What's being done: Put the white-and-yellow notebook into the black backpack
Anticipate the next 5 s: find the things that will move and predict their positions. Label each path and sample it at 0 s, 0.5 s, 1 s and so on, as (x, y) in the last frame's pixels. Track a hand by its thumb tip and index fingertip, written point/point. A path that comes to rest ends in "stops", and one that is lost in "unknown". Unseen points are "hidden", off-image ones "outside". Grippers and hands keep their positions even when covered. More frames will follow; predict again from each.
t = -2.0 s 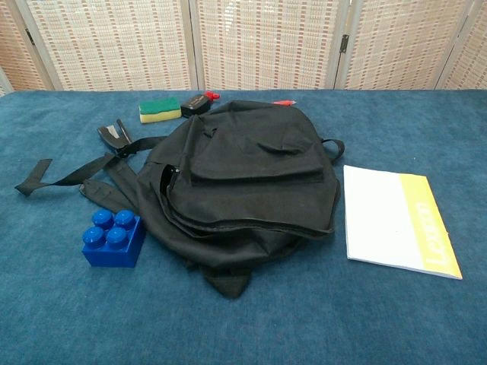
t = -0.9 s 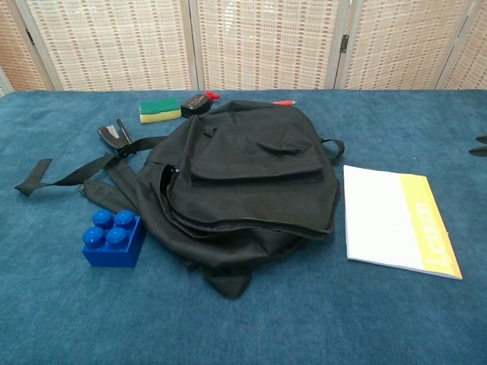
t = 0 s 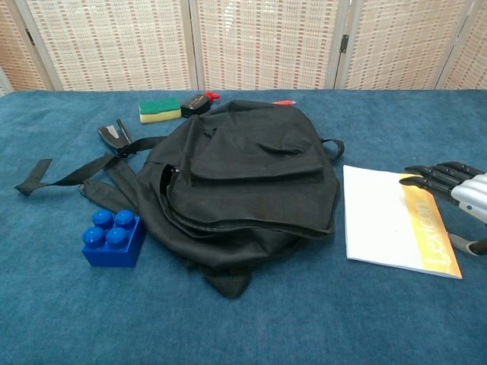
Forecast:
white-and-yellow notebook: (397, 220) (386, 215) (367, 204) (366, 198) (368, 195) (373, 192) (399, 157) (428, 35) (452, 13) (454, 20) (458, 19)
left robot hand: outside outside outside outside outside outside outside (75, 181)/(115, 135) (173, 223)/(212, 182) (196, 221)/(223, 190) (199, 211)/(204, 202)
right robot hand: (446, 236)/(400, 181) (435, 231)/(390, 173) (413, 214)/(371, 153) (396, 209)/(355, 152) (402, 202)/(380, 177) (406, 197)/(401, 184) (433, 154)/(422, 139) outside outside outside outside

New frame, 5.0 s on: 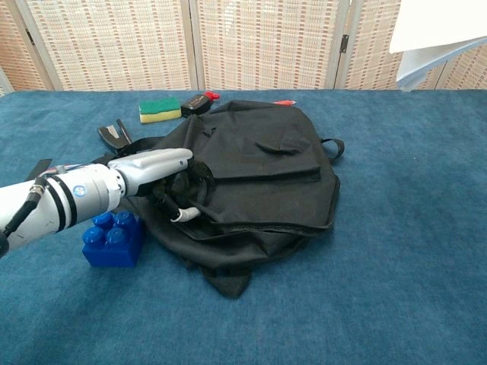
white-and-yellow notebook: (458, 19) (469, 8) (436, 18) (369, 97) (265, 144) (233, 169) (234, 184) (232, 183) (237, 182) (248, 179) (256, 185)
black backpack: (239, 186) (238, 185) (237, 179) (238, 165) (238, 164) (237, 163) stops
left robot hand: (199, 211)/(204, 202) (202, 177)/(205, 164) (197, 119)/(190, 111) (204, 94)/(199, 84) (206, 93)/(202, 84) (204, 92)/(200, 83) (203, 92)/(200, 83) (199, 91)/(196, 81) (196, 88)/(192, 78) (196, 90)/(192, 80) (196, 92)/(193, 82)
right robot hand: outside outside outside (429, 91)/(438, 67) (323, 148)/(317, 125) (277, 170)/(273, 156) (267, 181)/(265, 171) (265, 180)/(262, 174) (268, 179)/(261, 169) (279, 179)/(257, 149) (291, 189)/(254, 123)

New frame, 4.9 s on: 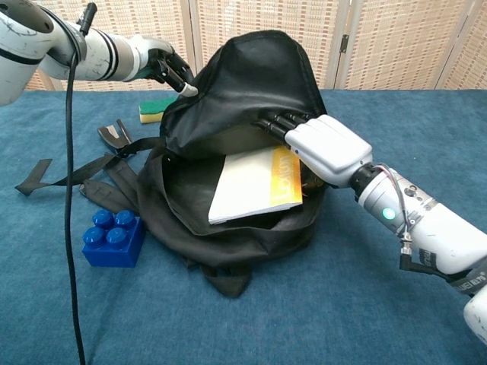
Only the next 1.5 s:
black backpack: (236, 159) (236, 160) (236, 178) (238, 186)
left robot hand: (196, 92)/(193, 81) (197, 94)/(193, 84) (198, 94)/(195, 80) (186, 88)/(185, 73)
right robot hand: (289, 188)/(254, 123) (299, 195)/(253, 124) (324, 200)/(271, 119) (369, 211)/(315, 126)

